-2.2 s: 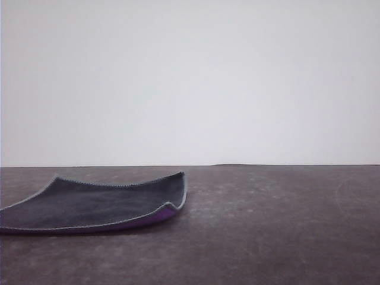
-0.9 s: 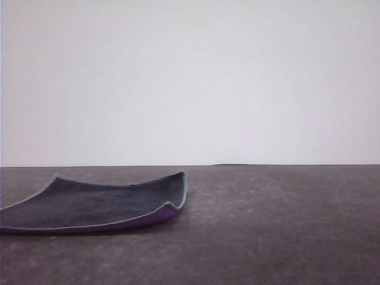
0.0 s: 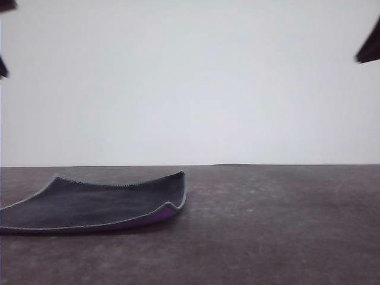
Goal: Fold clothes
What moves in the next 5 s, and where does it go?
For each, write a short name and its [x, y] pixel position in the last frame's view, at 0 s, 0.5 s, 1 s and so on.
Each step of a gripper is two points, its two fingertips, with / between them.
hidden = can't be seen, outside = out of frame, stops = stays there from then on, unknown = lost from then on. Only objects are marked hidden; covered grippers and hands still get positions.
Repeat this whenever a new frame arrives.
robot's left gripper: [5, 75]/[6, 75] [24, 132]/[24, 132] [15, 139]/[38, 130] [2, 151]/[25, 140] [28, 184]/[47, 170] [38, 188]/[56, 175] [45, 190]/[62, 179] [51, 189]/[68, 179] [61, 187]/[70, 181] [64, 185]/[64, 185] [45, 185]/[45, 185]
robot's right gripper: [351, 57]/[351, 57] [281, 116]/[281, 116] [256, 109]/[278, 129] [236, 118]/[257, 139] [182, 140]/[200, 160] [159, 162]/[177, 179] [166, 167]/[179, 178] [168, 171]/[181, 181] [169, 181]/[180, 190] [171, 184]/[171, 184] [168, 186]/[168, 186]

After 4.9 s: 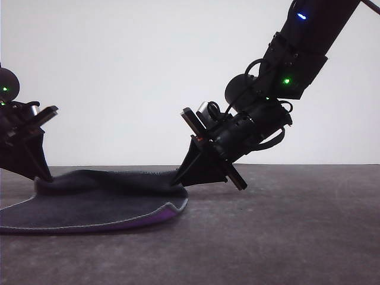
purple and grey cloth: [97, 203] [94, 203] [90, 206] [88, 208] [87, 211] stops
robot's left gripper: [50, 186]/[50, 186] [29, 190]/[29, 190] [12, 191]/[12, 191] outside/[3, 187] outside/[12, 176] outside/[22, 148] [7, 79]/[28, 57] outside outside stops
robot's right gripper: [167, 185]/[167, 185] [169, 179]/[169, 179] [160, 185]/[160, 185] [165, 189]/[165, 189] [151, 168]/[166, 192] [149, 165]/[168, 194] [166, 157]/[188, 187] [221, 109]/[246, 130] [178, 165]/[203, 194] [161, 181]/[182, 210] [150, 183]/[171, 210]

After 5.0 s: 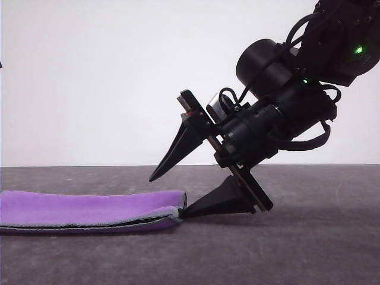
purple and grey cloth: [85, 213] [82, 213] [69, 205] [41, 189] [41, 202] stops
robot's left gripper: outside outside outside outside outside outside outside [8, 92]/[31, 74] outside/[27, 134] [11, 145]/[12, 144] [12, 145]/[13, 144]
robot's right gripper: [151, 184]/[172, 211] [154, 201]/[155, 202] [111, 162]/[111, 162] [15, 143]/[15, 143] outside/[7, 170] outside [145, 95]/[166, 113] [277, 67]/[297, 79] [341, 74]/[364, 85] [355, 79]/[356, 79] [356, 80]/[357, 80]

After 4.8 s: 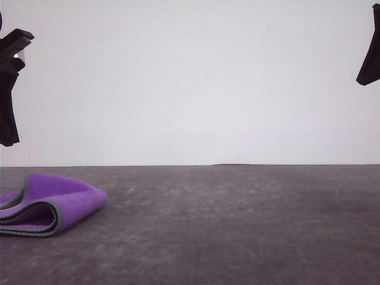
robot's left gripper: [12, 145]/[13, 144] [2, 141]/[3, 140] outside outside outside stops
robot's right gripper: [356, 80]/[357, 80] [356, 79]/[357, 80] [356, 79]/[357, 80] [356, 79]/[356, 79] [356, 79]/[356, 79] [364, 74]/[364, 74] outside outside outside stops

